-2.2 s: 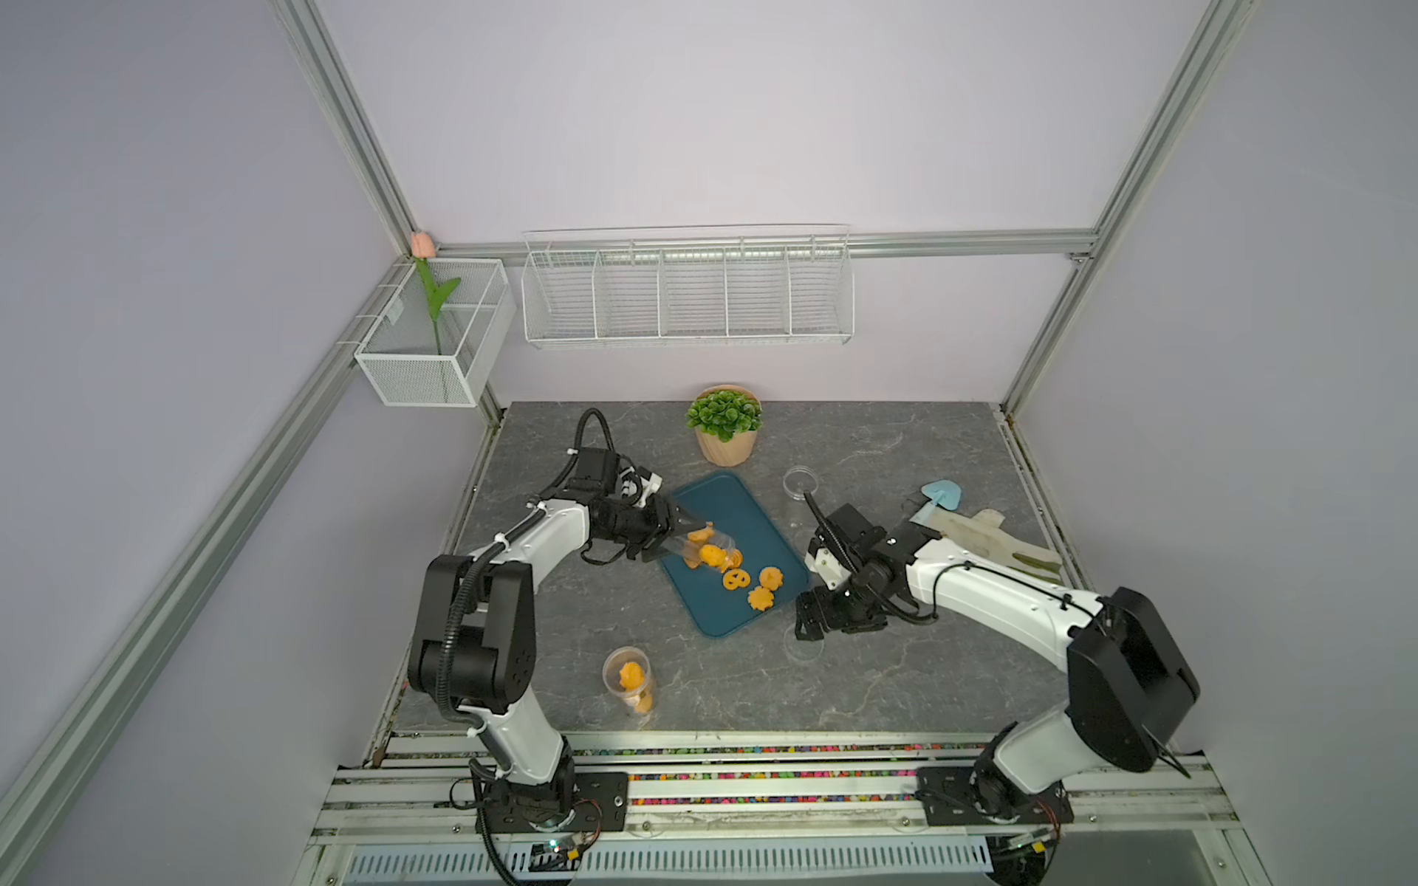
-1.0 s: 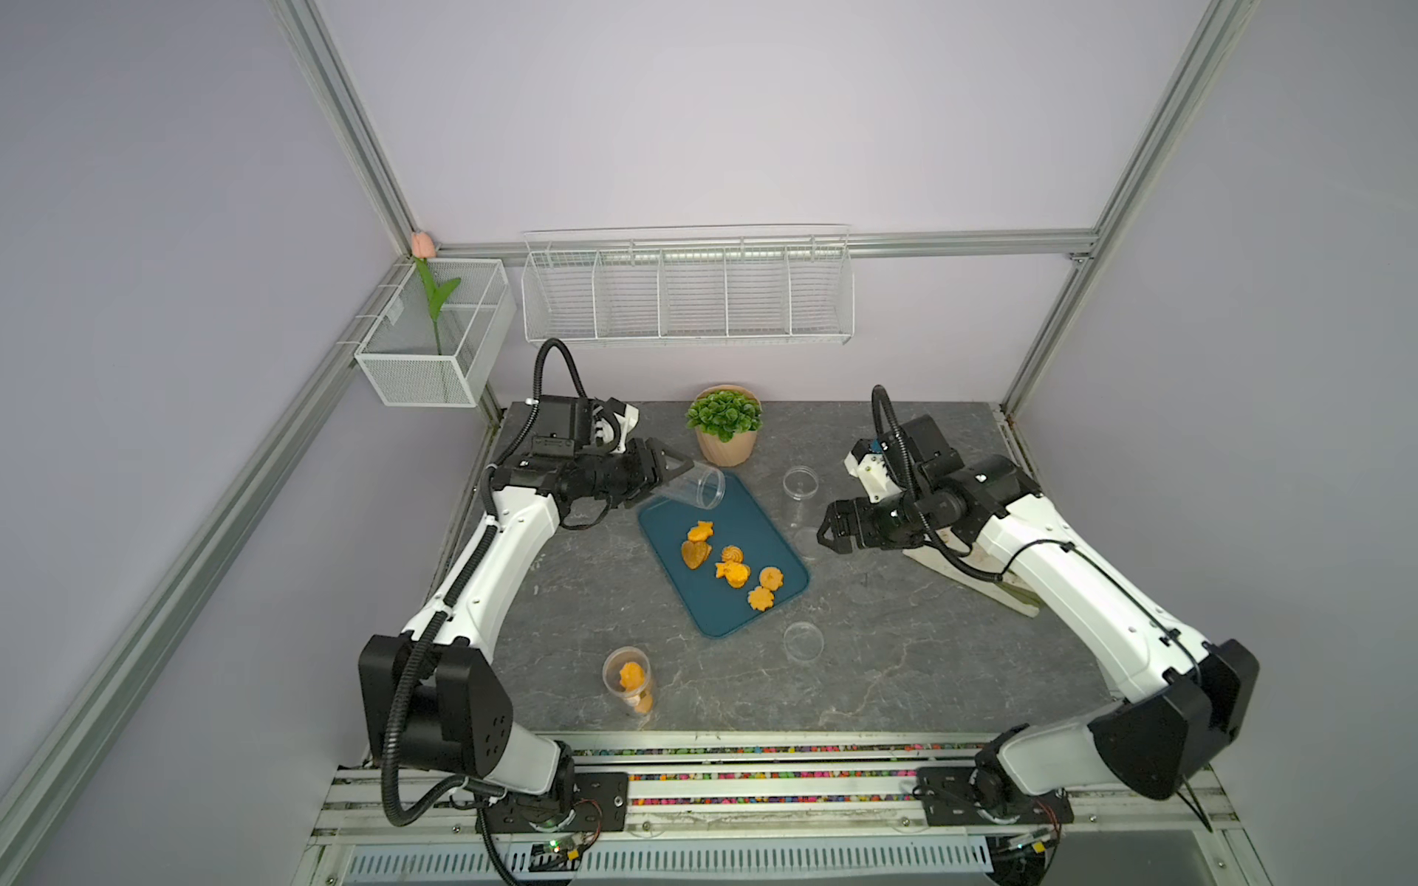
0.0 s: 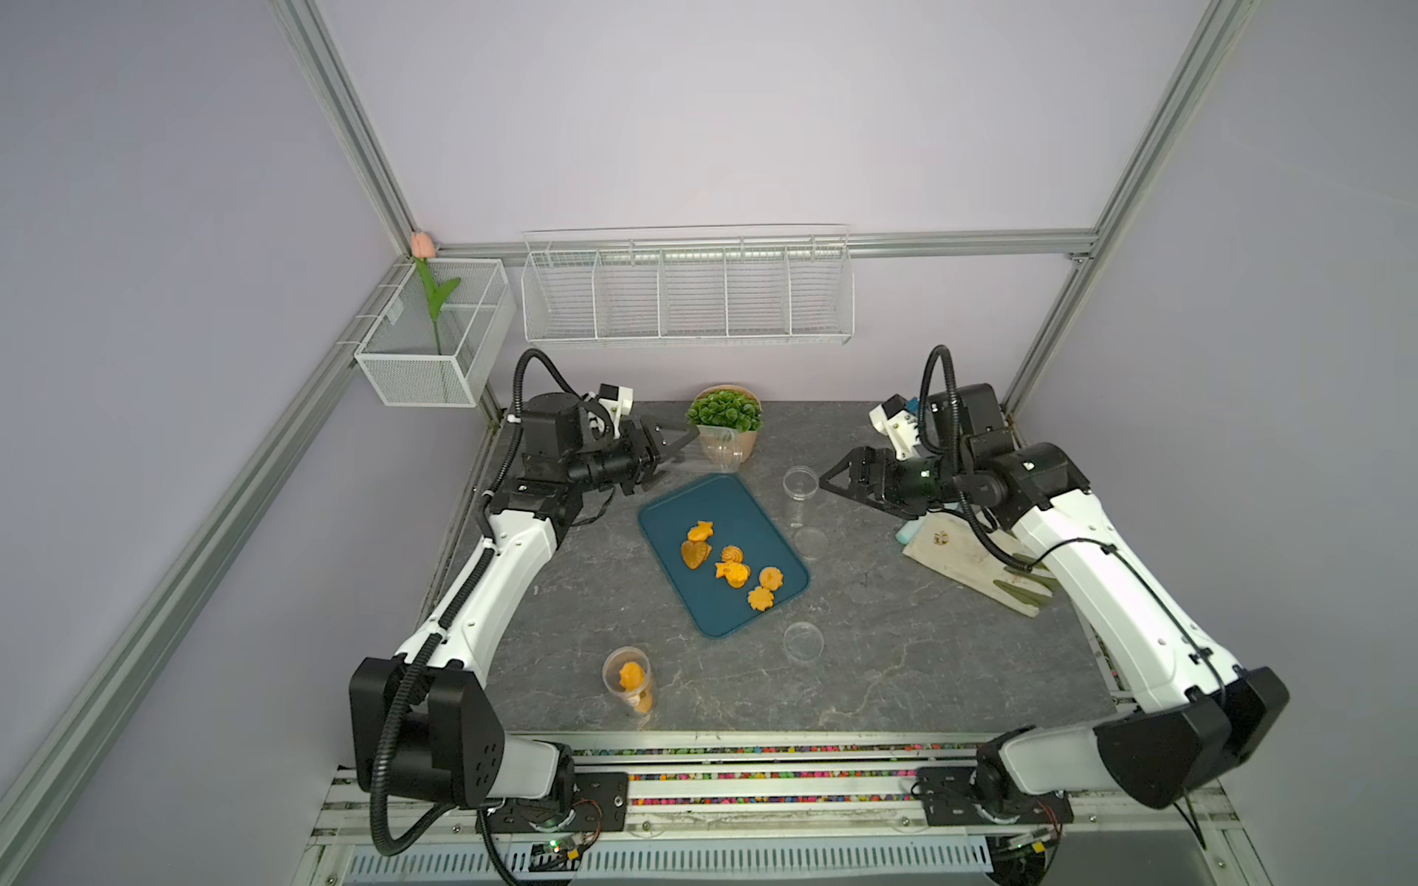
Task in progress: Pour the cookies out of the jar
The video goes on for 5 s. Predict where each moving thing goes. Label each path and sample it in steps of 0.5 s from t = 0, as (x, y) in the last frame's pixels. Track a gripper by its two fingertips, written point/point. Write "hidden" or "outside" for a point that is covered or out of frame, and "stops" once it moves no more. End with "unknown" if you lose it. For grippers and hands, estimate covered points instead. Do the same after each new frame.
clear plastic jar: (705, 450) (729, 434) (738, 427) (744, 430) (751, 433) (753, 434) (753, 434) (753, 436) (753, 439) (756, 439) (780, 445)
robot's left gripper: (684, 455)/(696, 433) (718, 440)/(723, 417) (728, 436)/(729, 413) (735, 436)/(734, 413) (748, 444)/(747, 420) (749, 438)/(748, 415) (750, 438)/(748, 414) (750, 442)/(748, 413) (750, 443)/(749, 413) (750, 446)/(749, 417) (720, 443)/(722, 411)
robot's right gripper: (821, 482)/(857, 497) (805, 446)/(826, 467) (794, 424)/(805, 448) (763, 427)/(773, 451) (752, 422)/(761, 448) (753, 426)/(759, 446) (754, 426)/(759, 445) (755, 432)/(760, 450) (757, 434)/(762, 453) (759, 435)/(765, 454) (786, 442)/(793, 462)

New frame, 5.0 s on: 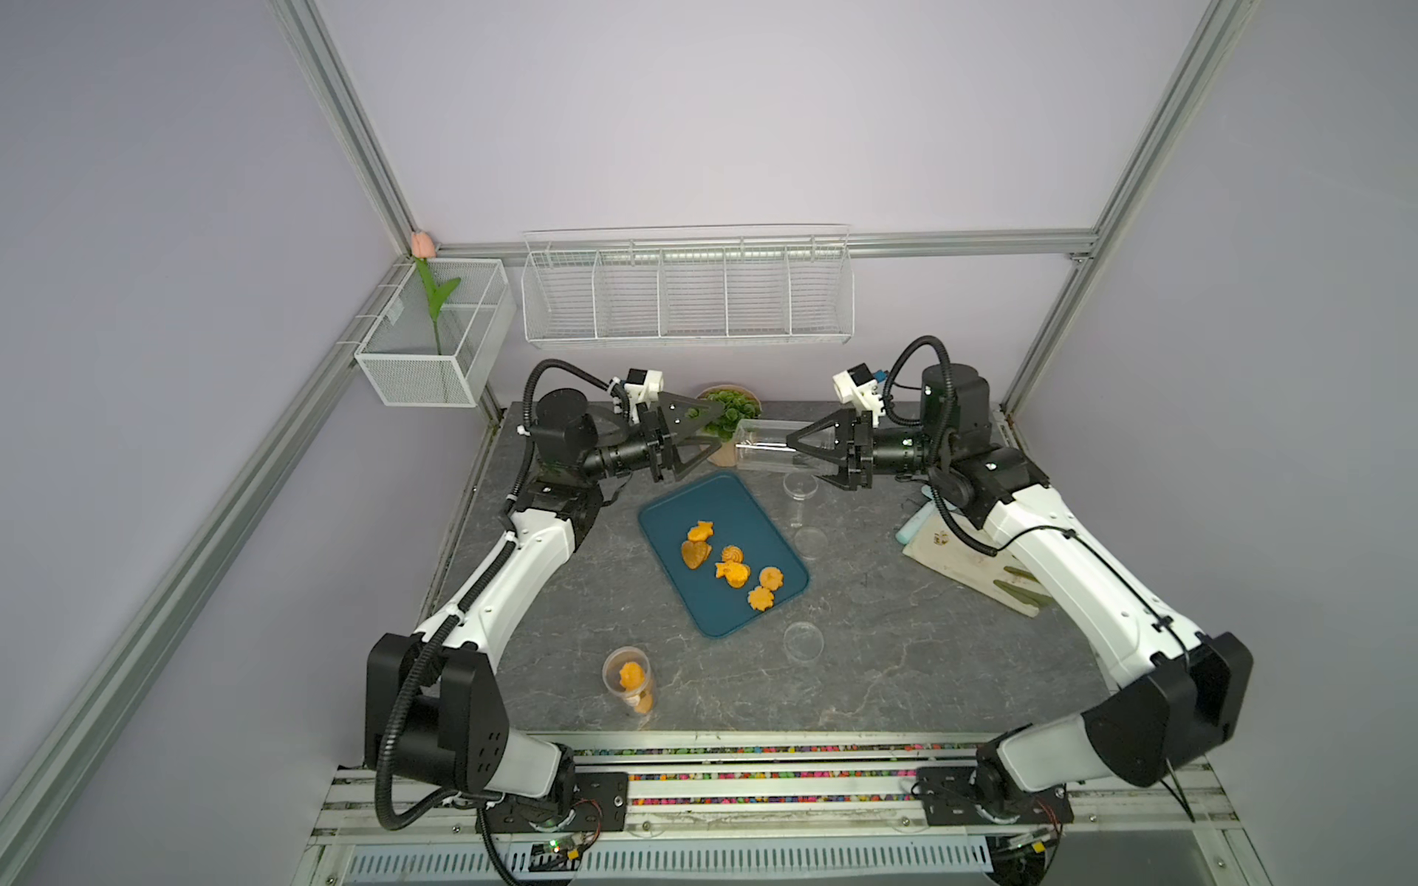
clear plastic jar: (780, 445) (822, 512) (856, 562) (857, 582) (832, 587) stops
robot's left gripper: (720, 443)/(722, 411) (664, 480)/(694, 453) (654, 500)/(688, 475) (652, 503)/(686, 478) (649, 508)/(684, 483) (646, 513)/(682, 488) stops
robot's right gripper: (786, 442)/(793, 462) (827, 505)/(848, 520) (858, 558)/(893, 567) (852, 575)/(891, 577) (827, 579)/(868, 570) (806, 591)/(845, 574) stops

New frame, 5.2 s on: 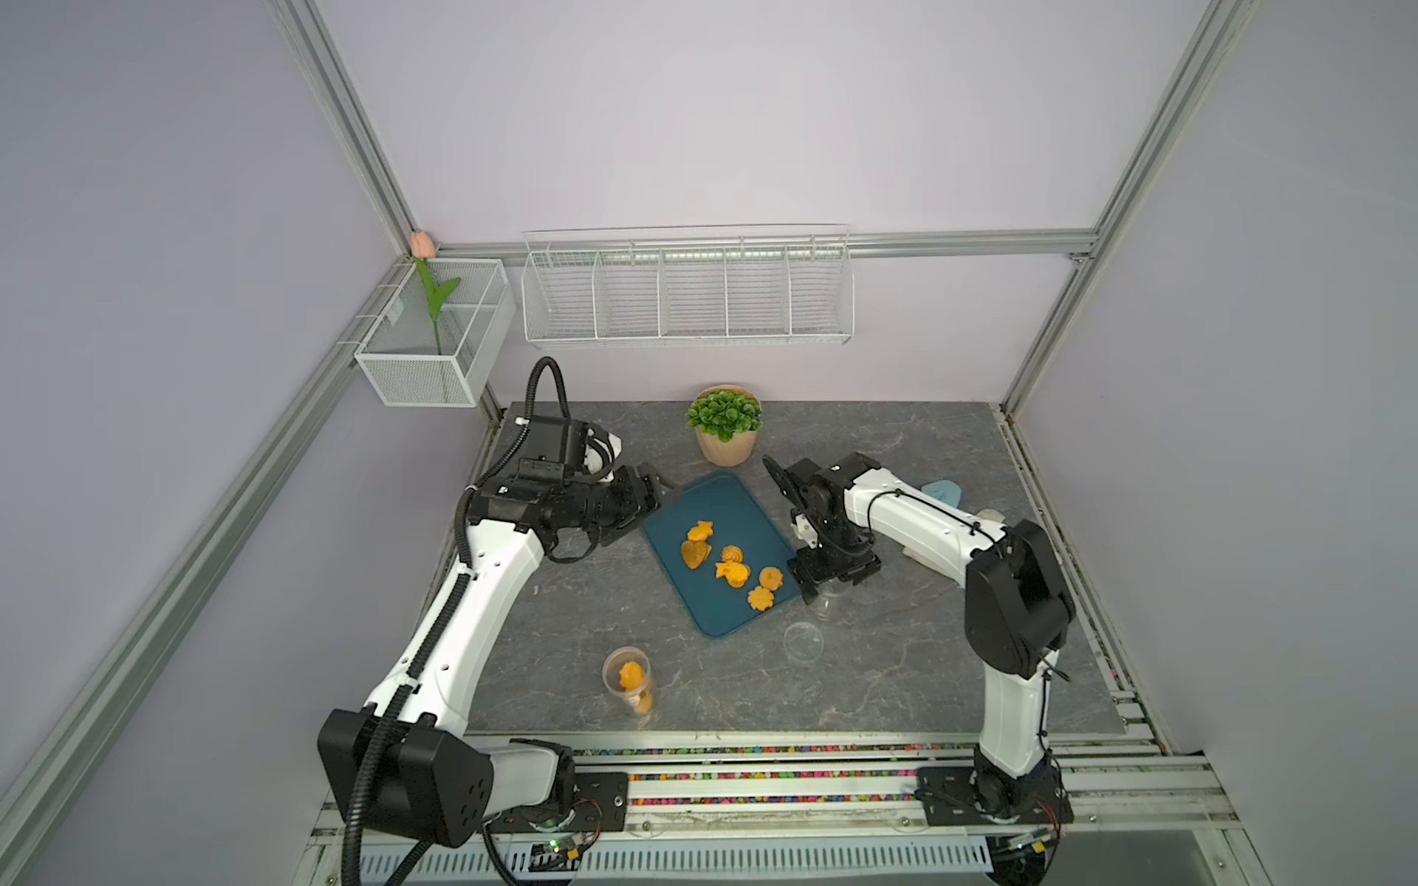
robot's left gripper: (643, 519)/(680, 493) (644, 517)/(680, 491) (643, 517)/(680, 491) (640, 523)/(675, 496) (635, 535)/(670, 506) (619, 571)/(650, 533) (604, 605)/(633, 563) (570, 669)/(627, 626) (601, 678)/(667, 649) (602, 681)/(667, 653) (603, 696)/(656, 675)
robot's right gripper: (808, 601)/(853, 582) (809, 596)/(853, 577) (814, 578)/(861, 560) (822, 565)/(872, 548) (834, 550)/(886, 535) (856, 495)/(902, 495) (821, 506)/(853, 511) (788, 529)/(825, 533) (792, 543)/(832, 542) stops

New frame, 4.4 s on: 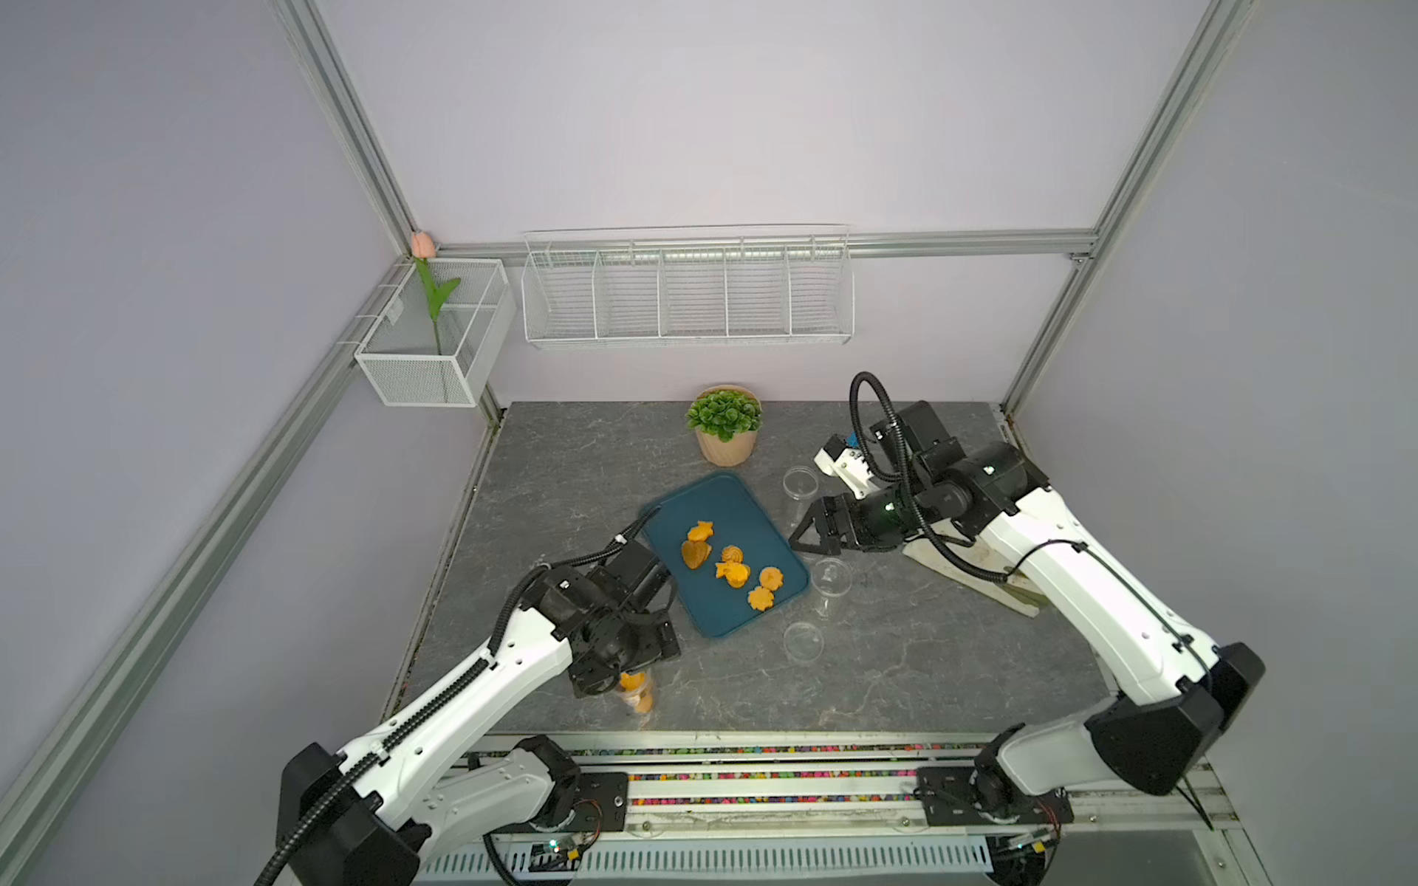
clear lidded jar of cookies: (631, 680) (631, 680) (633, 679) (643, 674) (683, 663) (723, 651) stops
robot's left gripper: (602, 679)/(667, 652) (601, 699)/(657, 676) (607, 691)/(654, 674) (619, 684)/(661, 671) (684, 662)/(726, 658) (708, 651)/(754, 649) (705, 650)/(761, 651) (699, 636)/(759, 638) (628, 607)/(689, 591) (614, 625)/(674, 605) (620, 628)/(678, 605)
robot's right gripper: (791, 545)/(831, 543) (791, 543)/(831, 543) (802, 548)/(844, 550) (810, 552)/(853, 554) (822, 557)/(868, 557) (835, 562)/(881, 561) (842, 567)/(889, 567) (831, 566)/(880, 567) (780, 563)/(828, 560) (744, 612)/(793, 595) (737, 625)/(789, 605)

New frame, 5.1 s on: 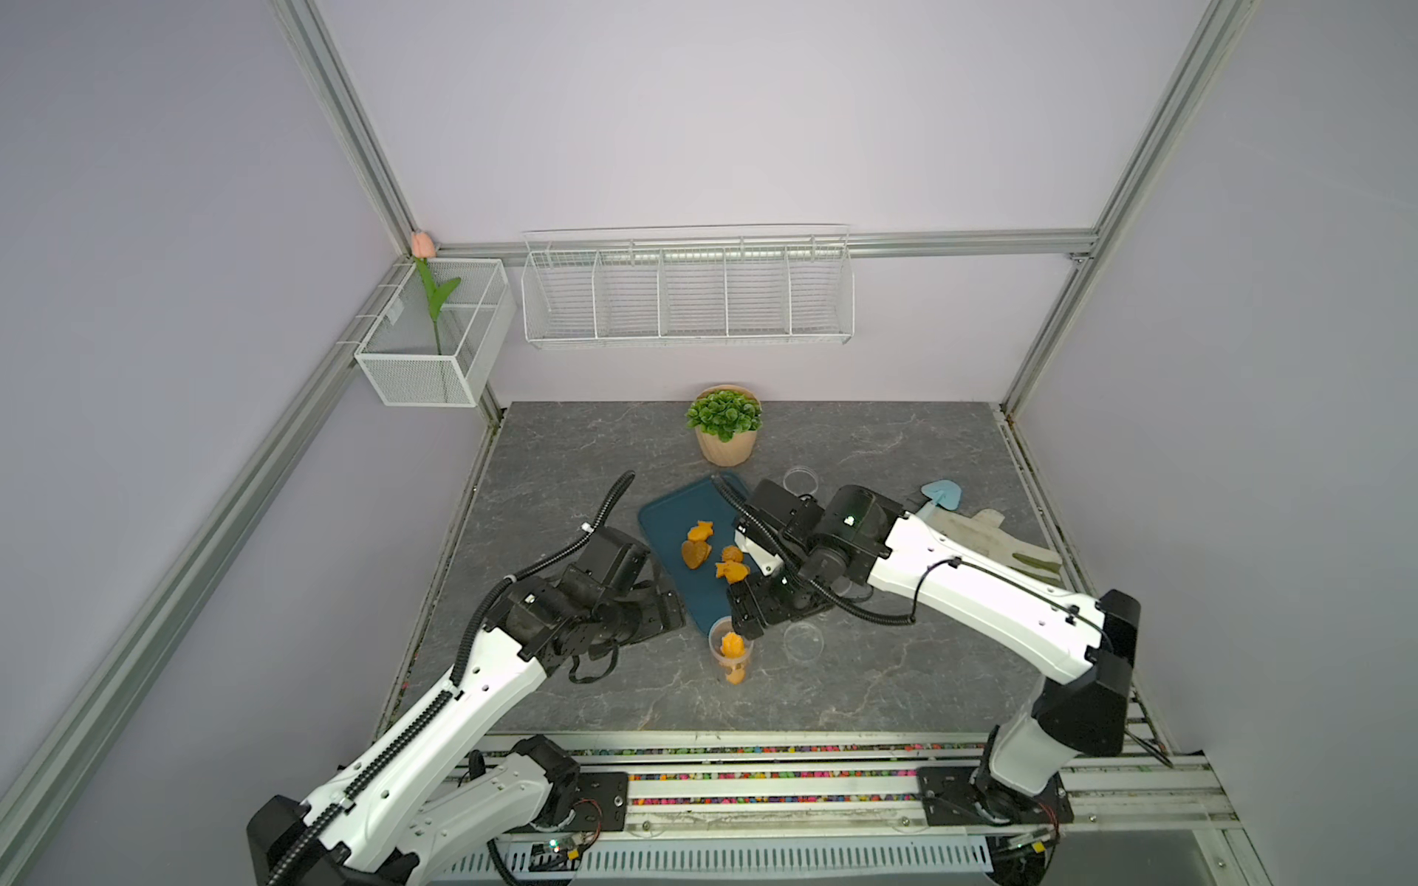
clear lidded jar of cookies: (731, 649) (731, 649) (731, 649) (731, 649) (731, 649) (731, 649) (731, 649) (733, 649) (754, 602) (776, 554) (812, 497)
robot's left gripper: (624, 630)/(682, 607) (616, 630)/(675, 608) (591, 643)/(653, 621) (580, 651)/(644, 628) (577, 652)/(640, 629) (571, 657)/(635, 633) (571, 657)/(635, 633) (570, 659)/(633, 633) (575, 654)/(637, 628) (632, 609)/(689, 584) (695, 545)/(724, 506)
robot's right gripper: (736, 627)/(789, 608) (724, 643)/(778, 620) (700, 657)/(752, 631) (705, 663)/(755, 635) (705, 670)/(757, 639) (711, 668)/(754, 641) (718, 667)/(756, 643) (722, 665)/(758, 643) (731, 642)/(768, 622) (773, 557)/(812, 553) (822, 502)/(852, 514)

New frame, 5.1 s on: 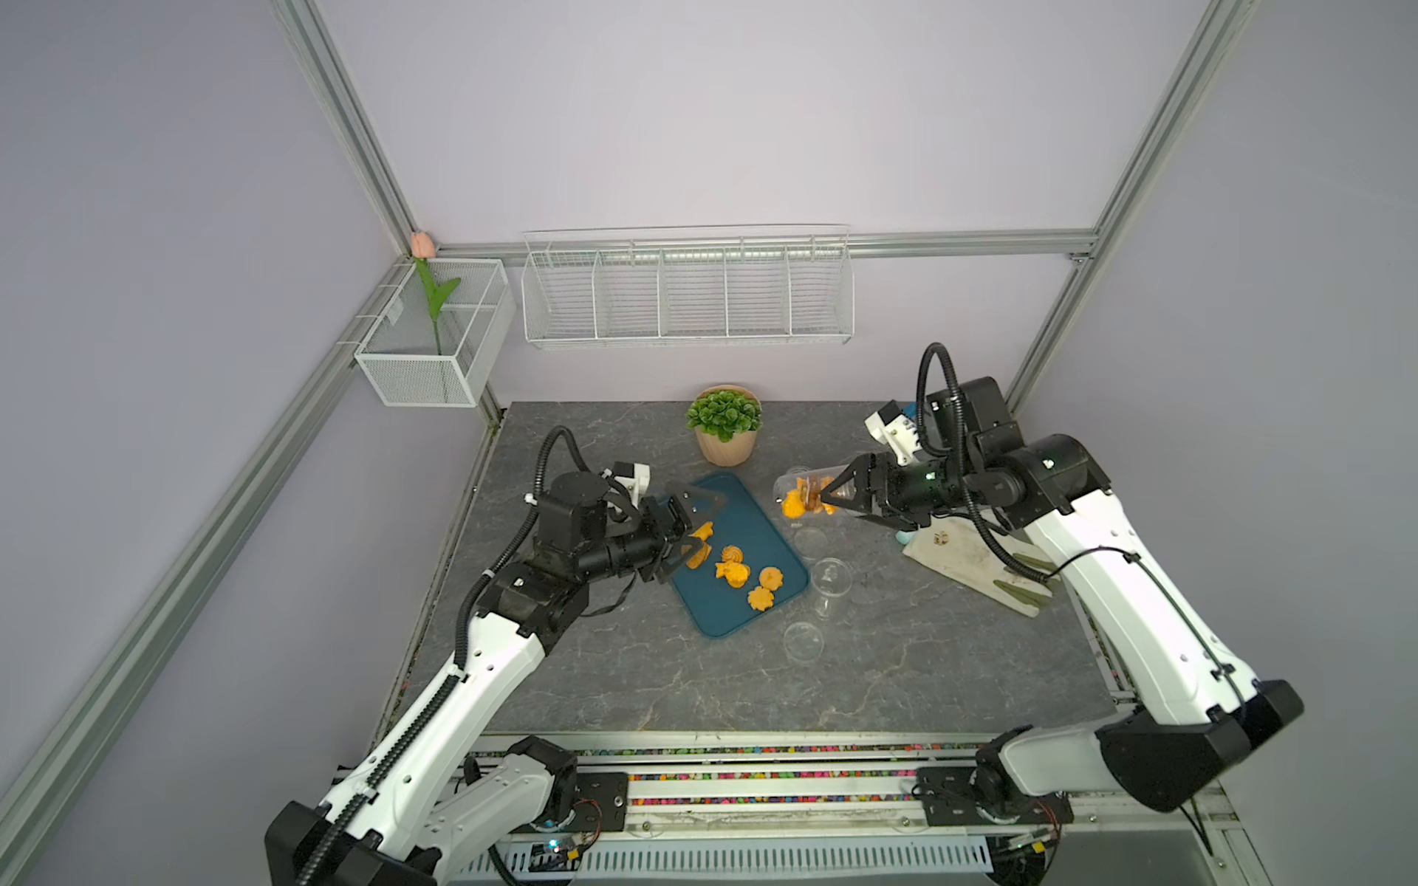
clear lidded jar of cookies: (813, 492) (782, 487) (750, 482) (740, 486) stops
robot's left gripper: (700, 541)/(724, 499) (729, 510)/(732, 467) (735, 502)/(732, 458) (738, 505)/(733, 462) (737, 509)/(733, 466) stops
robot's right gripper: (822, 497)/(850, 510) (787, 468)/(800, 485) (756, 482)/(764, 497) (759, 490)/(766, 504) (760, 495)/(767, 509) (761, 496)/(767, 510) (760, 495)/(767, 509) (769, 485)/(777, 506) (786, 466)/(784, 493) (784, 478)/(785, 504) (781, 489)/(784, 511)

